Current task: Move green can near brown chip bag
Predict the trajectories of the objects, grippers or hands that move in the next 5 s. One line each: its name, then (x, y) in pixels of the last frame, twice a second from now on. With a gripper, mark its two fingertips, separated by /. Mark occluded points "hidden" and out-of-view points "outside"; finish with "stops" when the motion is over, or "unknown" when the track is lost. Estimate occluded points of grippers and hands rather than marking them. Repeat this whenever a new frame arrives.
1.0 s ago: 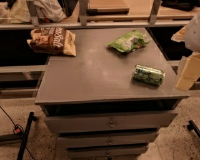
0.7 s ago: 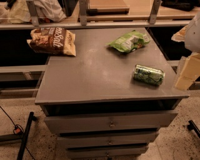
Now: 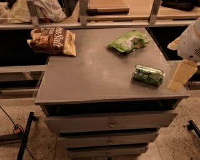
green soda can: (149, 75) (149, 75) (149, 75) (148, 75) (145, 77) (132, 71) (120, 66) (107, 63) (93, 63) (87, 62) (83, 60)
robot gripper: (172, 89)/(169, 47) (165, 94)/(163, 55) (157, 98)/(159, 61) (153, 95)/(155, 68) (151, 89)/(153, 71) (139, 84)/(141, 65) (127, 79)/(128, 60) (115, 75)/(116, 56) (101, 74)/(103, 56) (93, 72)/(96, 56) (89, 70)/(92, 54)

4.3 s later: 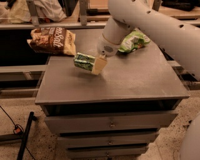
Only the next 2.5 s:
green soda can: (88, 62) (84, 60) (81, 58) (78, 56) (77, 57) (77, 58)
robot gripper: (95, 73)/(97, 56) (90, 71)/(93, 54) (86, 68)/(89, 53) (82, 66)/(86, 51) stops

